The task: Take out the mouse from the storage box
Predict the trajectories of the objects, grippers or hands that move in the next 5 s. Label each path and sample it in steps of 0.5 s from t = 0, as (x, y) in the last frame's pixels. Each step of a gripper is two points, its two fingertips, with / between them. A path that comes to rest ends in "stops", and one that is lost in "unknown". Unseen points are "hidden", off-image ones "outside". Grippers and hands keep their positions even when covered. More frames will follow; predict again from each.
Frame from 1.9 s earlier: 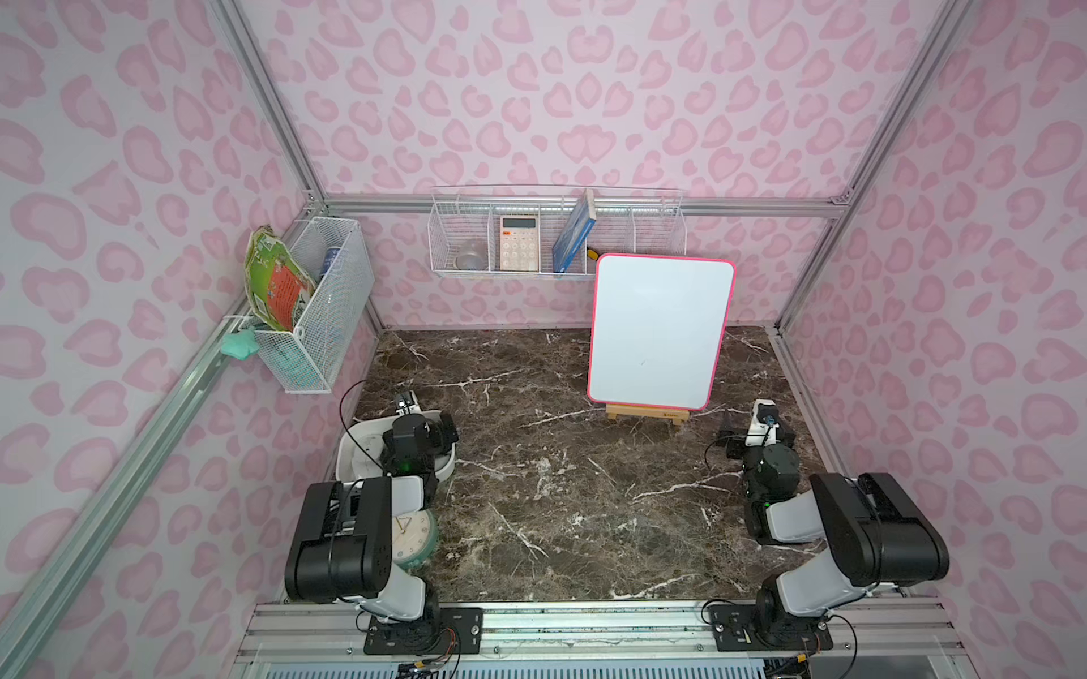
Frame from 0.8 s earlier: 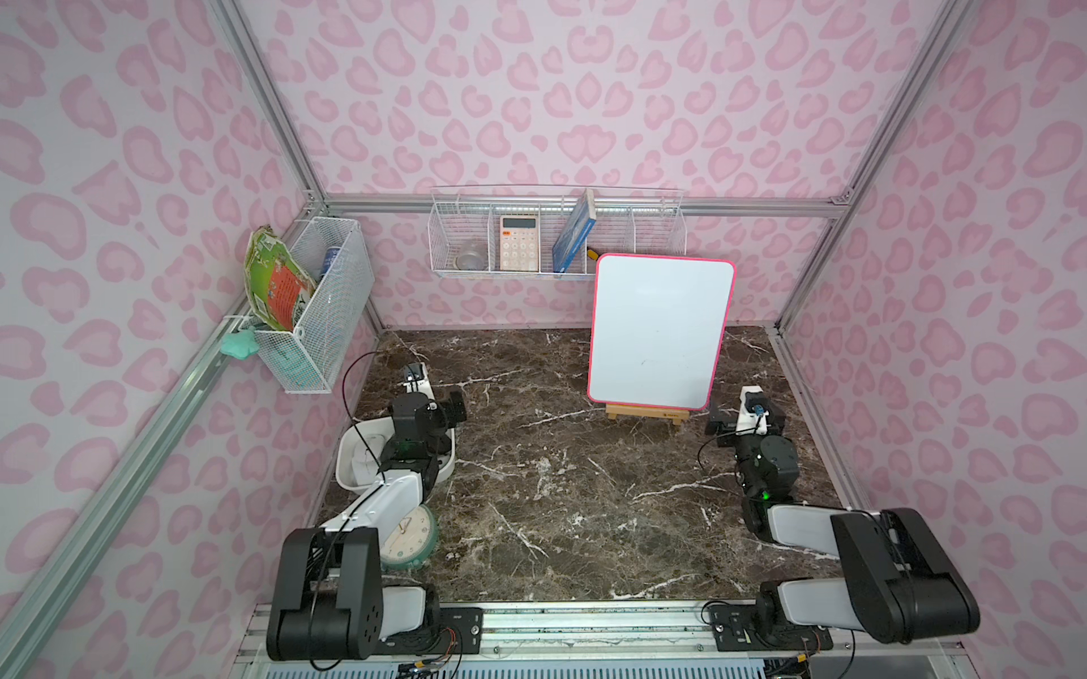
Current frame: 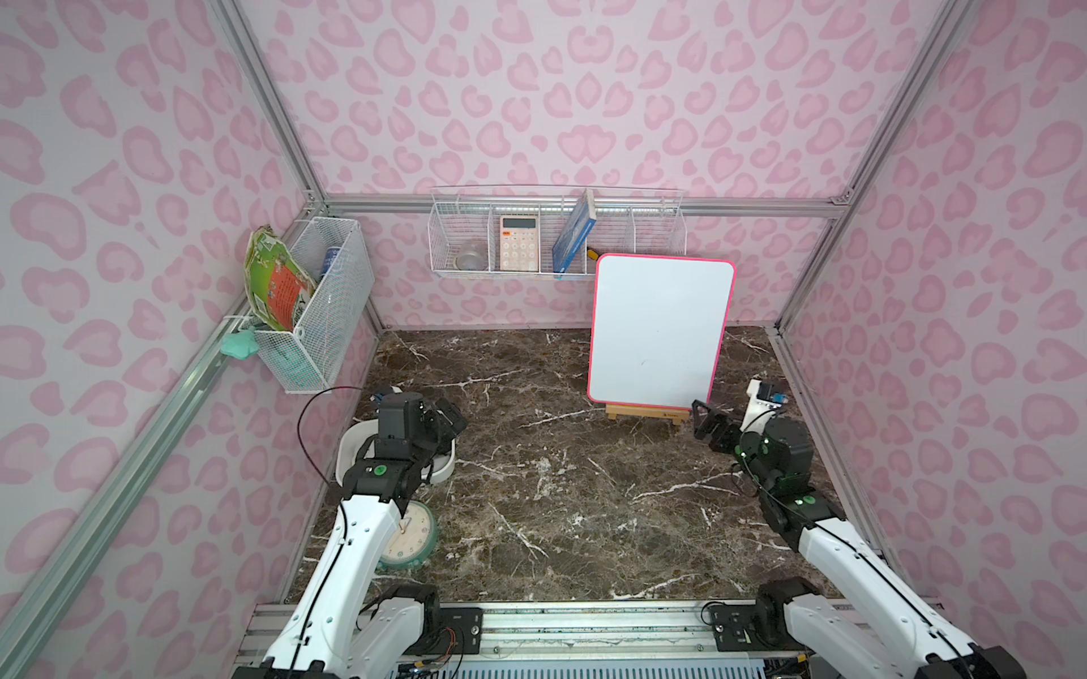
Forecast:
white storage box: (396, 453) (396, 453) (397, 453) (426, 452) (477, 453) (521, 465) (520, 465) (525, 465) (566, 462) (589, 460) (597, 460)
black mouse: hidden hidden hidden hidden hidden hidden (520, 453) (525, 453) (564, 450) (585, 450) (592, 448)
rounded white mouse: (365, 446) hidden hidden hidden hidden hidden (489, 455) (495, 455) (535, 451) (556, 450) (564, 450)
black mouse: hidden hidden hidden hidden hidden hidden (555, 458) (560, 458) (598, 455) (618, 453) (626, 453)
grey mouse: hidden hidden (426, 469) (455, 467) (503, 473) (547, 485) (547, 485) (547, 485) hidden hidden (625, 480)
black mouse: hidden hidden hidden (426, 463) (475, 465) (520, 475) (520, 475) (525, 475) (566, 472) (589, 470) (595, 470)
flat white mouse: hidden hidden hidden hidden hidden hidden (487, 475) (493, 475) (533, 472) (556, 470) (564, 470)
robot's left gripper: (422, 437)/(454, 408) (447, 450)/(479, 424) (454, 441)/(484, 417) (485, 436)/(515, 419) (538, 452)/(573, 444) (589, 466)/(627, 467) (465, 448)/(504, 428) (468, 458)/(500, 435) (515, 452)/(548, 438) (534, 452)/(568, 440) (546, 453)/(580, 443)
robot's right gripper: (695, 402)/(732, 410) (644, 426)/(684, 427) (628, 456)/(669, 456) (626, 461)/(668, 463) (643, 458)/(686, 464) (663, 450)/(702, 463) (619, 459)/(657, 461) (576, 474)/(612, 467) (575, 472)/(611, 465) (590, 466)/(626, 463) (622, 466)/(656, 470)

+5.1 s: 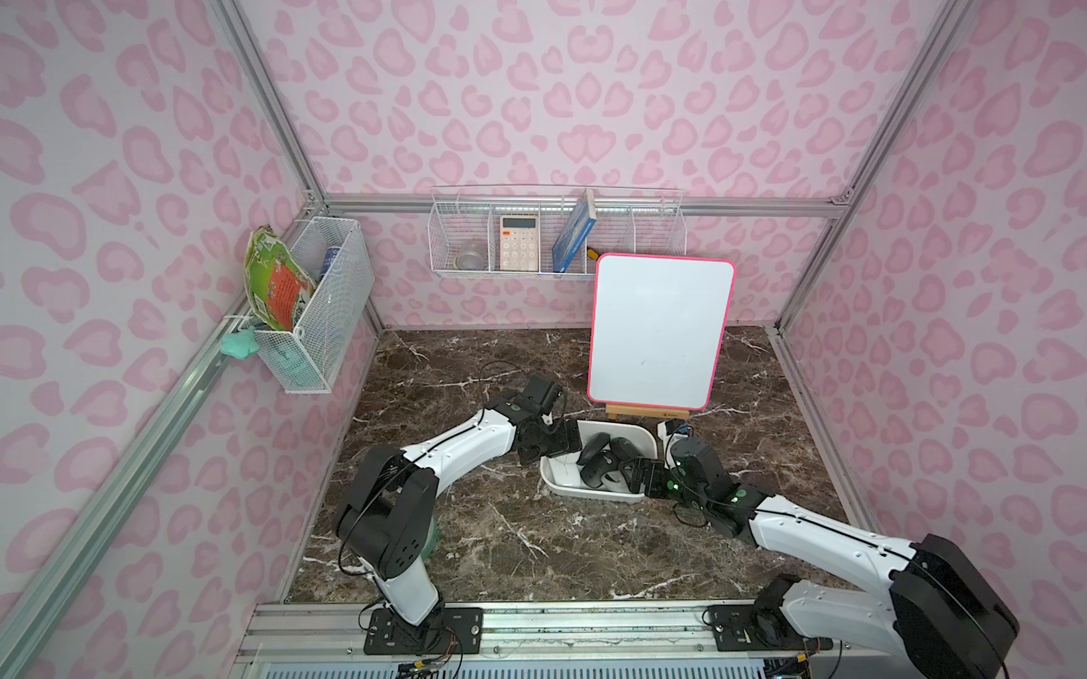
black mouse: (593, 448) (596, 448) (596, 448) (596, 448) (596, 448) (594, 446) (571, 438) (520, 439) (510, 449) (511, 453) (513, 461)
robot's left gripper: (550, 451)/(584, 441) (531, 442)/(569, 437) (573, 432)/(604, 437) (591, 439)/(615, 447) (597, 444)/(608, 448) (594, 440)/(604, 443) (583, 428)/(594, 432) (503, 428)/(515, 428) (485, 449)/(496, 449) (485, 458)/(496, 458) (499, 462)/(510, 463)
robot's right gripper: (621, 466)/(654, 470) (651, 454)/(686, 461) (674, 457)/(710, 466) stops

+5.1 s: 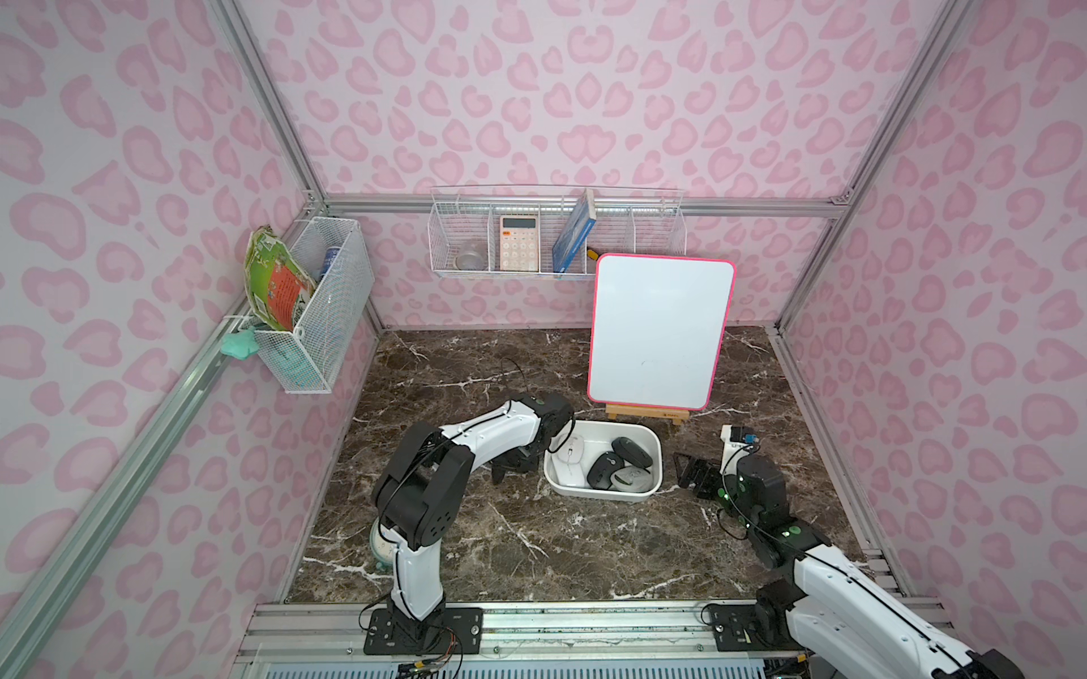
robot's left gripper: (500, 462)/(512, 464) (503, 462)/(528, 464) (481, 464)/(518, 457) (453, 476)/(495, 464) (444, 474)/(487, 461) (443, 473)/(486, 460) (442, 474)/(485, 461) (442, 474)/(485, 461) (443, 475)/(486, 462) (446, 475)/(489, 463) (460, 464)/(502, 452)
robot's right gripper: (675, 454)/(709, 461) (675, 454)/(709, 461) (638, 445)/(676, 446) (572, 443)/(610, 436) (551, 450)/(589, 443) (561, 452)/(596, 446) (565, 451)/(599, 447) (564, 450)/(590, 447) (563, 448)/(588, 444) (590, 432)/(616, 429) (671, 437)/(698, 441)

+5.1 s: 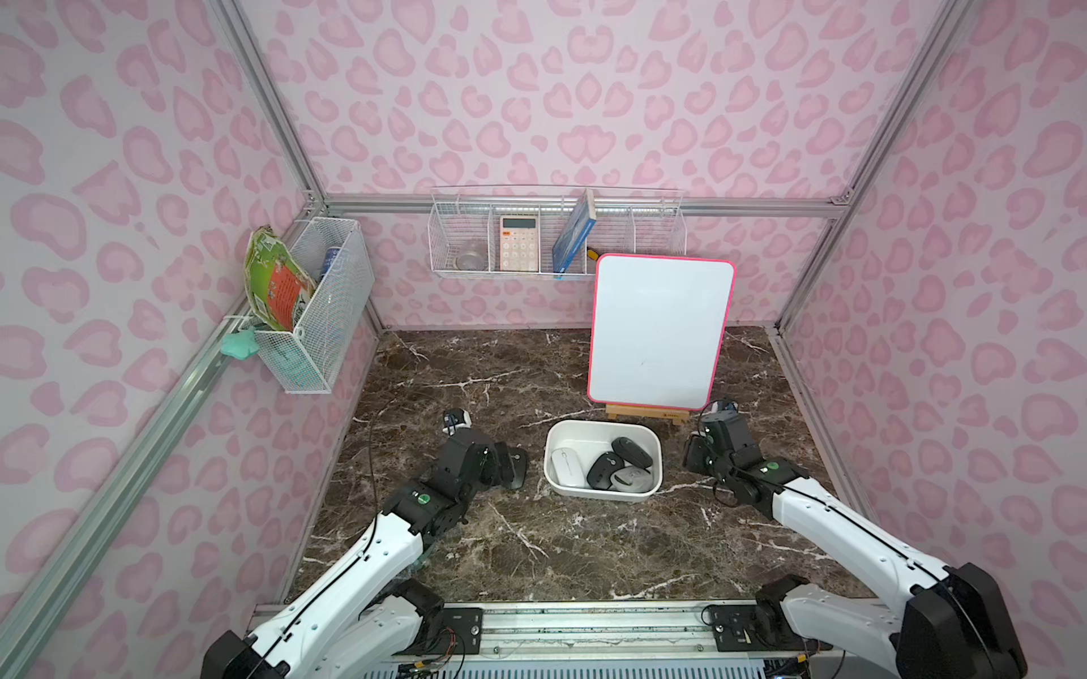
robot's left gripper: (466, 460)/(507, 447) (493, 448)/(533, 437) (520, 442)/(560, 433) (553, 437)/(591, 429) (601, 441)/(632, 435) (613, 447)/(638, 443) (621, 449)/(644, 444) (630, 451)/(651, 446) (641, 450)/(660, 444) (648, 456)/(666, 451) (649, 455)/(662, 452)
robot's right gripper: (686, 445)/(713, 451) (695, 467)/(721, 475) (685, 468)/(720, 479) (694, 465)/(730, 477) stops

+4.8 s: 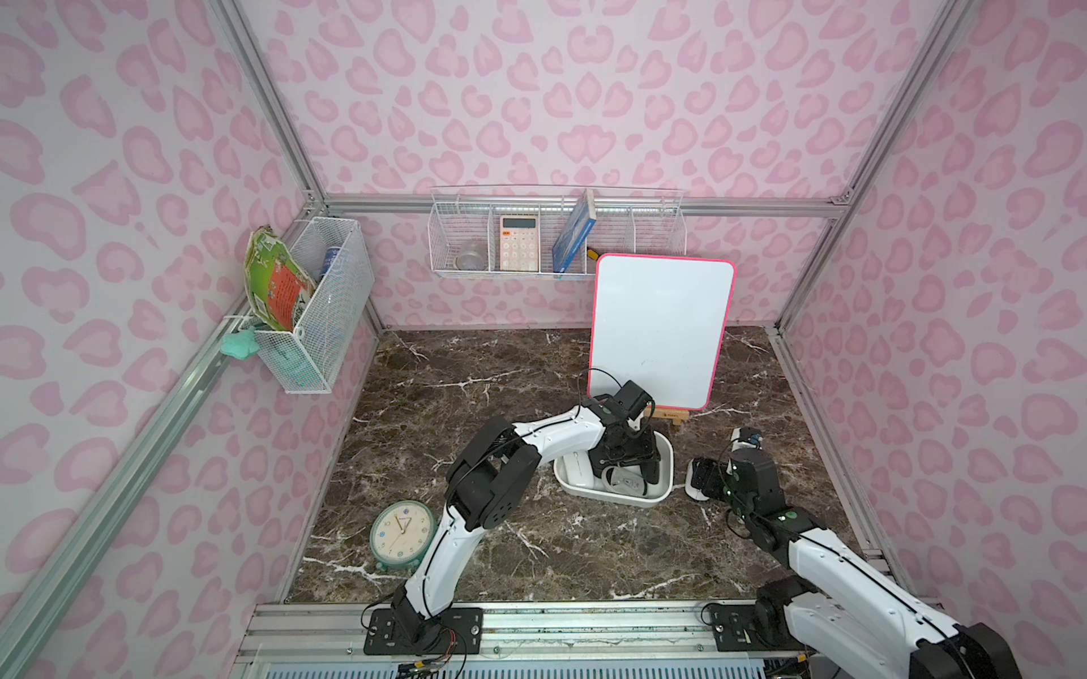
black mouse: (647, 462) (639, 455) (601, 475) (547, 504) (534, 521) stops
robot's left gripper: (651, 456)/(665, 453) (644, 449)/(657, 445) (603, 466)/(615, 463) (549, 496)/(561, 492) (538, 515)/(550, 509) (538, 514)/(557, 504) (501, 499)/(534, 484) (468, 490)/(506, 477) stops
robot's right gripper: (695, 461)/(730, 472) (695, 461)/(730, 472) (694, 461)/(729, 471) (695, 461)/(729, 472) (693, 462)/(728, 472) (687, 462)/(721, 470) (654, 460)/(690, 460) (604, 474)/(641, 465) (591, 482)/(628, 473) (598, 478)/(630, 473) (618, 466)/(630, 464)

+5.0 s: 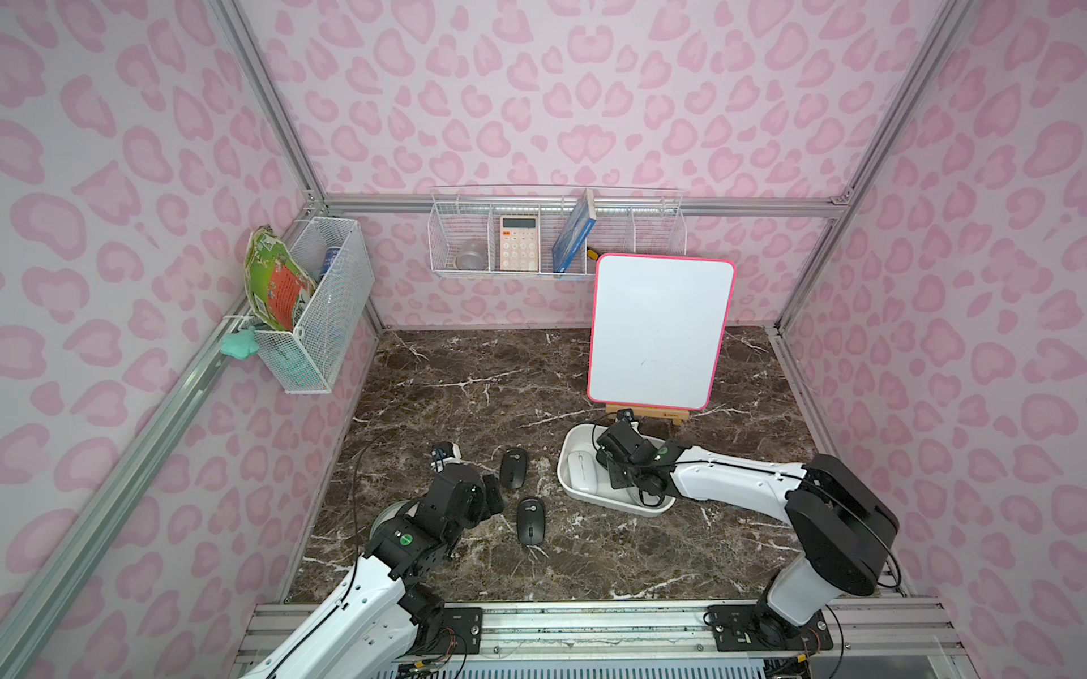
grey mouse: (630, 485) (637, 493) (639, 496) (638, 495) (637, 494) hidden (705, 514) (699, 531) stops
robot's left gripper: (460, 492)/(499, 480) (460, 492)/(499, 480) (461, 492)/(500, 480) (461, 493)/(500, 480) (461, 493)/(500, 480) (465, 491)/(504, 479) (469, 488)/(507, 477) (470, 488)/(508, 476) (470, 487)/(508, 476) (471, 484)/(510, 472) (478, 474)/(516, 463)
robot's right gripper: (618, 466)/(630, 464) (619, 467)/(637, 464) (615, 485)/(646, 477) (624, 492)/(652, 486) (627, 482)/(644, 478) (649, 459)/(667, 459) (686, 490)/(703, 495) (681, 511)/(696, 518) (671, 495)/(683, 503) (681, 487)/(710, 502) (685, 476)/(716, 490)

